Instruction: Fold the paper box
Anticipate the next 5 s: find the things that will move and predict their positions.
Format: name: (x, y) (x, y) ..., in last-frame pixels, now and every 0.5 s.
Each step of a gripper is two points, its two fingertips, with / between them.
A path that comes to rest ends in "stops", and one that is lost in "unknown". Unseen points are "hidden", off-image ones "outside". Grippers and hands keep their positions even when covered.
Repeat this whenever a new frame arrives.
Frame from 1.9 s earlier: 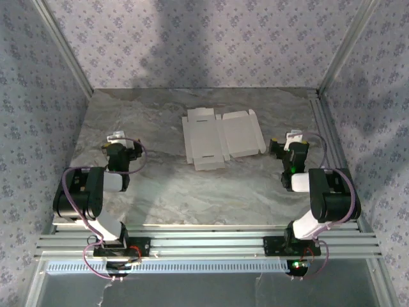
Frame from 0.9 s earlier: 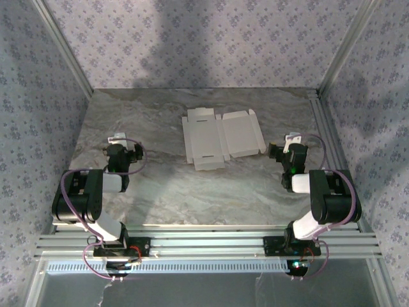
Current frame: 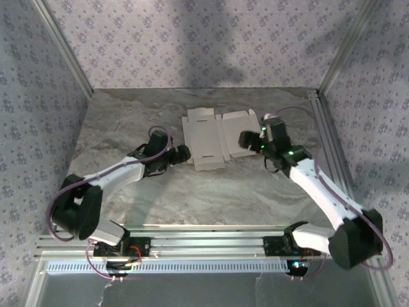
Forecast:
flat cardboard box: (222, 137) (222, 137) (226, 145) (230, 152) (219, 159) (221, 159) (222, 158) (223, 158) stops
robot's left gripper: (170, 161)/(186, 153) (185, 156)/(194, 151) (192, 146)/(192, 146) (198, 134)/(198, 134) (201, 136)/(201, 136) (203, 133)/(203, 133) (205, 134)/(205, 134) (206, 137)/(206, 137) (198, 122)/(206, 130) (190, 127)/(195, 124) (194, 137)/(200, 132)
robot's right gripper: (244, 136)/(263, 140) (235, 151)/(253, 153) (235, 152)/(253, 153) (241, 136)/(260, 137) (234, 121)/(241, 133) (220, 131)/(223, 142) (221, 127)/(225, 141) (219, 133)/(221, 141) (222, 131)/(222, 131) stops

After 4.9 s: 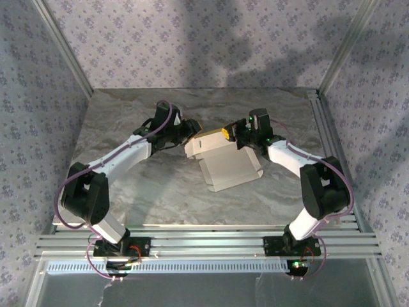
robot's left gripper: (195, 135)/(200, 130) (196, 137)/(201, 131) (198, 136)/(203, 131) (202, 136)/(207, 131) (191, 129)/(196, 127) (202, 145)/(208, 151) (202, 136)/(208, 144) (207, 135)/(207, 135) (204, 133)/(206, 134) (201, 133)/(205, 133) (196, 132)/(204, 133)
robot's right gripper: (223, 131)/(223, 131) (223, 131)/(223, 131) (226, 130)/(226, 130) (226, 129)/(226, 129) (231, 130)/(231, 130) stops

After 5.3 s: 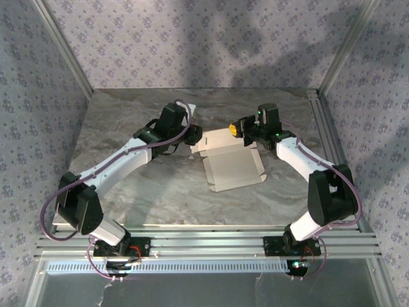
robot's left gripper: (194, 130)/(200, 131) (203, 130)/(203, 130) (204, 133)/(204, 133) (207, 135)/(207, 135) (208, 137)/(210, 137) (197, 132)/(202, 127) (203, 139)/(207, 133) (209, 139)/(213, 133) (209, 138)/(212, 133) (209, 137)/(211, 133) (210, 136)/(210, 136)

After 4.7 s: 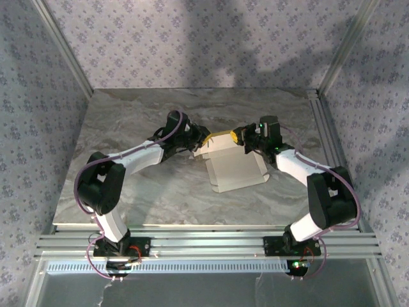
flat cardboard box: (233, 159) (233, 159) (236, 150) (236, 147) (237, 146) (237, 146) (238, 147) (238, 144) (235, 133) (236, 135) (238, 137)
robot's left gripper: (209, 137)/(211, 134) (209, 137)/(211, 134) (179, 138)/(181, 136) (202, 152)/(208, 153) (203, 145)/(210, 147) (203, 142)/(210, 145) (195, 135)/(203, 139) (201, 142)/(208, 147) (200, 137)/(208, 143) (200, 125)/(207, 133) (203, 127)/(210, 134)
robot's right gripper: (231, 133)/(231, 133) (231, 134)/(231, 134) (242, 121)/(242, 121) (246, 118)/(246, 118) (247, 119)/(247, 119) (248, 120)/(248, 120) (249, 118)/(249, 118) (249, 119)/(249, 119) (253, 112)/(253, 112) stops

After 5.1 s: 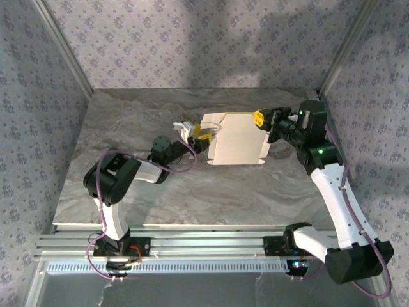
flat cardboard box: (238, 137) (237, 136) (237, 136) (234, 140) (232, 146) (232, 151) (233, 157) (233, 160) stops
robot's left gripper: (203, 127)/(211, 134) (211, 128)/(216, 134) (212, 128)/(214, 130) (211, 130)/(211, 130) (212, 136)/(212, 136) (210, 141)/(210, 141) (204, 147)/(210, 149) (183, 139)/(193, 139) (195, 122)/(203, 122) (203, 124)/(211, 126) (206, 125)/(212, 127)
robot's right gripper: (255, 114)/(255, 114) (254, 114)/(254, 114) (254, 114)/(254, 114) (249, 117)/(249, 117) (243, 120)/(243, 120) (239, 128)/(239, 128) (238, 131)/(238, 131) (244, 133)/(244, 134) (259, 131)/(264, 139) stops

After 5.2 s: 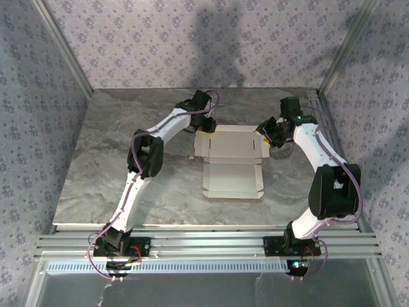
flat cardboard box: (233, 160) (223, 174) (217, 169) (218, 167) (220, 166) (222, 165) (225, 165) (228, 167) (234, 162) (237, 160) (238, 160)
robot's left gripper: (207, 128)/(212, 129) (205, 138)/(205, 138) (198, 132)/(198, 132) (196, 131)/(196, 131) (195, 133)/(195, 133) (199, 132)/(199, 132) (200, 131)/(200, 131) (188, 130)/(197, 131) (185, 151)/(188, 152) (191, 147)/(197, 150) (197, 144)/(203, 147)
robot's right gripper: (258, 133)/(264, 140) (253, 133)/(258, 142) (228, 130)/(230, 146) (222, 129)/(222, 140) (220, 130)/(220, 136) (225, 128)/(225, 139) (226, 131)/(226, 134) (227, 134)/(227, 134) (232, 129)/(232, 129) (235, 128)/(235, 128) (235, 128)/(235, 128)

